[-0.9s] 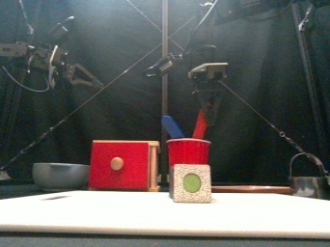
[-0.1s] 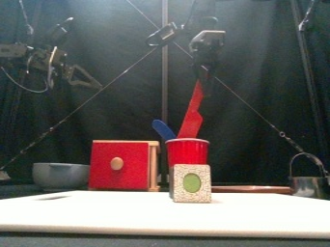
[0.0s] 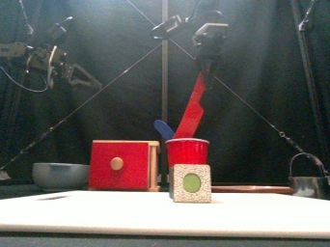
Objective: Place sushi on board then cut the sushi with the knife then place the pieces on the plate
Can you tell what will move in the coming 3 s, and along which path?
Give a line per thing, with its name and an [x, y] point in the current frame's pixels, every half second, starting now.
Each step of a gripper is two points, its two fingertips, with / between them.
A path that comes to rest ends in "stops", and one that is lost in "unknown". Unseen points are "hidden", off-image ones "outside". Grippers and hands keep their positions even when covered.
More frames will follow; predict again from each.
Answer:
red plastic knife: [190, 110] [191, 88] [189, 87] [188, 91] [188, 95] [188, 99] [188, 102]
robot's left gripper: [92, 79]/[92, 79] [94, 76]/[94, 76] [99, 67]/[99, 67] [106, 70]/[104, 66] [127, 76]/[120, 58] [144, 101]/[142, 86] [149, 107]/[149, 94]
robot's right gripper: [208, 74]/[207, 74] [215, 65]/[215, 66] [225, 73]/[225, 75] [232, 80]/[232, 82] [234, 84]/[233, 87] [232, 89]/[231, 91] [232, 90]/[231, 92]

